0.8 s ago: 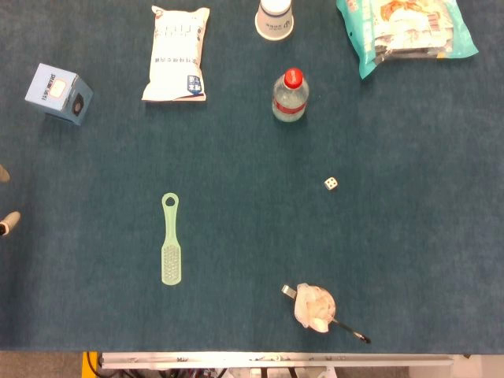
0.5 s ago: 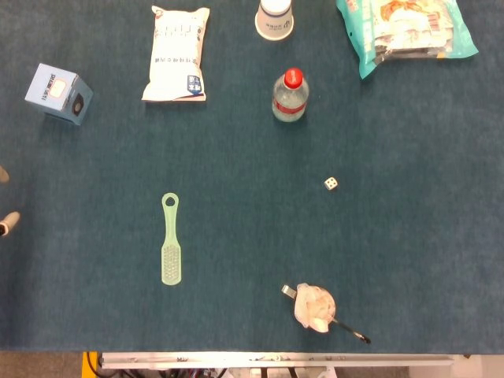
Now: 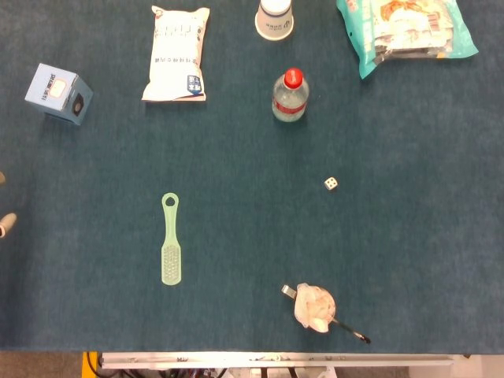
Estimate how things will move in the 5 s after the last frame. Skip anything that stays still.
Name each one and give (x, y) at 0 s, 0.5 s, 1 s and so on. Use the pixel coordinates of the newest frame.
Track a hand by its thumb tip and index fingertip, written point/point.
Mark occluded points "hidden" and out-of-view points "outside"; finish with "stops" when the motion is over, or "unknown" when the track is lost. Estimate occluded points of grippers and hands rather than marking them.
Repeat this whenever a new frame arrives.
small white die: (331, 183) (331, 183) (331, 183) (331, 183) (331, 183) (331, 183) (331, 183) (331, 185) (336, 191) (340, 195) (340, 195)
right robot hand: outside outside (410, 152)/(390, 142) (376, 162)/(359, 158) (356, 166)/(341, 163) (344, 171)/(331, 169) (340, 175)/(328, 173) (338, 178)/(327, 177) (342, 188)/(330, 187) (355, 195)/(343, 192) (378, 186)/(363, 179)

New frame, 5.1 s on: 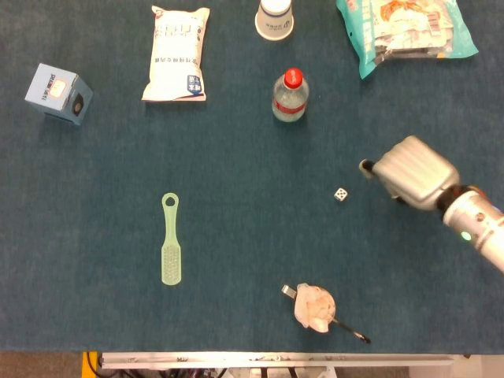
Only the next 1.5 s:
right robot hand: (383, 183)/(368, 175) (474, 166)/(466, 154) outside outside

